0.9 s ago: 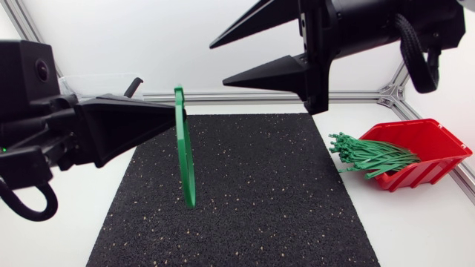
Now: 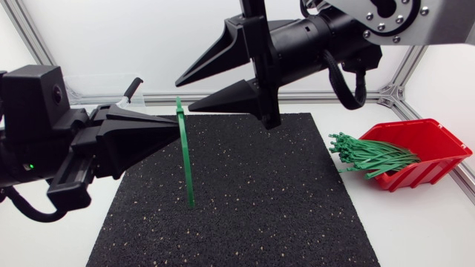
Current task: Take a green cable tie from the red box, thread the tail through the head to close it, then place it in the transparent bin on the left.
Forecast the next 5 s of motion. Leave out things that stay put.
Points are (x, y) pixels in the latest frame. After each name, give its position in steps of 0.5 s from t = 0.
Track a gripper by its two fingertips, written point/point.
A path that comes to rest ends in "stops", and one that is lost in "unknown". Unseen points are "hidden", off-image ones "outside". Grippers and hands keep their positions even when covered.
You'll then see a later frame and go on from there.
green cable tie loop: (185, 153) (190, 153) (194, 153) (199, 154) (201, 157) (203, 160) (200, 166) (202, 168) (206, 169) (207, 167) (208, 165)
robot's left gripper: (186, 130)/(187, 132) (188, 131)/(189, 134) (191, 134)/(192, 136) (198, 150)/(199, 153) (187, 139)/(192, 151) (190, 136)/(201, 159) (201, 127)/(211, 149) (201, 122)/(205, 132) (203, 128)/(203, 130) (202, 134)/(202, 134) (200, 140)/(200, 140)
robot's right gripper: (171, 83)/(184, 110) (169, 102)/(178, 118) (172, 113)/(173, 114) (180, 105)/(180, 105) (180, 106)/(180, 106) (180, 107)/(180, 107) (176, 111)/(176, 111) (177, 111)/(177, 111) (179, 110)/(179, 110) (179, 117)/(179, 117) (176, 125)/(176, 125)

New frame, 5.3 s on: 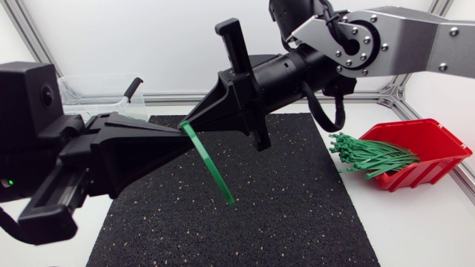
green cable tie loop: (208, 163) (176, 149) (123, 119) (69, 47) (83, 71) (104, 129) stops
robot's left gripper: (199, 142)/(199, 142) (182, 151)/(182, 151) (113, 109)/(113, 109) (54, 39)/(55, 39) (76, 66)/(76, 66) (81, 90)/(105, 90) (65, 95)/(99, 97) (68, 123)/(104, 125) (66, 144)/(104, 146) (64, 159)/(103, 160) (57, 164)/(98, 164)
robot's right gripper: (175, 130)/(175, 130) (176, 84)/(202, 128) (237, 139)/(266, 134) (273, 112)/(306, 103) (292, 113)/(328, 101) (304, 119)/(341, 106) (341, 120)/(382, 110) (382, 129)/(429, 120) (384, 145)/(433, 138) (376, 156)/(422, 152) (370, 162)/(413, 160)

